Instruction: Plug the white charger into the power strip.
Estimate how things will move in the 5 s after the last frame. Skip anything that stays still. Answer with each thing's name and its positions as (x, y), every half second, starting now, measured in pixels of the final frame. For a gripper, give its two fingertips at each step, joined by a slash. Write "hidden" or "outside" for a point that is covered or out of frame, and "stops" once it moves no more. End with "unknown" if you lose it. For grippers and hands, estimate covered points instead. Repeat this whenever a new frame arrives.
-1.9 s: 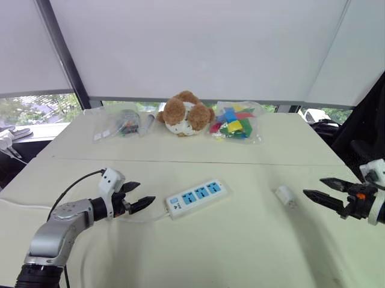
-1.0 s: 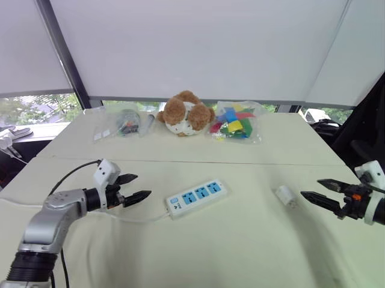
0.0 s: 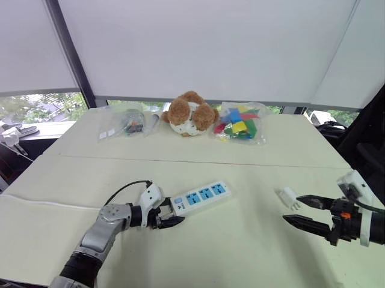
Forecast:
white power strip: (200, 199) (204, 207) (219, 213) (223, 212) (222, 208) (223, 206) (223, 209) (219, 218) (212, 220) (207, 221) (205, 221)
white charger: (289, 198) (291, 199) (298, 201) (300, 201) (300, 201) (300, 201) (288, 186) (254, 178) (238, 200) (231, 207) (228, 209)
left gripper: (185, 218)/(173, 200) (181, 220)/(176, 196) (194, 225)/(189, 200) (199, 226)/(193, 201) (200, 224)/(192, 200) (201, 223)/(192, 199) (200, 225)/(193, 201) (193, 229)/(191, 204) (184, 229)/(184, 204) (180, 230)/(180, 204) (178, 230)/(178, 204)
right gripper: (283, 216)/(295, 198) (305, 195)/(322, 181) (292, 185)/(300, 177) (289, 190)/(291, 184) (287, 199)/(288, 192) (288, 202)/(289, 195) (277, 187)/(280, 181) (244, 179)/(252, 171) (230, 202)/(238, 192) (222, 209)/(230, 199) (220, 211)/(227, 201)

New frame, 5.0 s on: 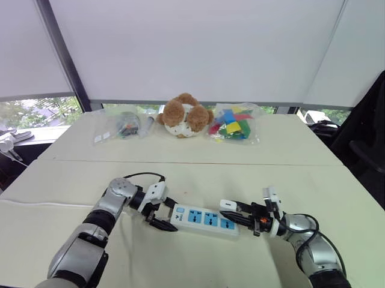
white power strip: (205, 221) (203, 222) (202, 225) (201, 228) (201, 229) (204, 228) (208, 225) (210, 221) stops
white charger: (228, 209) (226, 213) (223, 216) (221, 219) (222, 219) (226, 219) (231, 219) (235, 217) (235, 211) stops
left gripper: (178, 230)/(178, 204) (177, 231)/(177, 205) (175, 236)/(175, 210) (174, 239)/(173, 213) (175, 240)/(173, 214) (178, 239)/(176, 212) (181, 236)/(180, 209) (184, 232)/(182, 206) stops
right gripper: (220, 211)/(227, 201) (217, 217)/(224, 205) (216, 220)/(222, 208) (214, 222)/(221, 210) (215, 223)/(221, 211) (217, 224)/(224, 210) (218, 232)/(223, 208) (221, 222)/(225, 196) (223, 210)/(226, 199) (222, 210)/(223, 200) (221, 211)/(222, 201)

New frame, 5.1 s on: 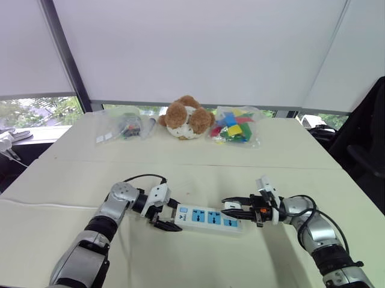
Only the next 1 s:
left gripper: (182, 230)/(181, 204) (183, 228)/(182, 202) (170, 222)/(167, 198)
right gripper: (221, 211)/(221, 201) (229, 213)/(233, 191) (269, 229)/(274, 206)

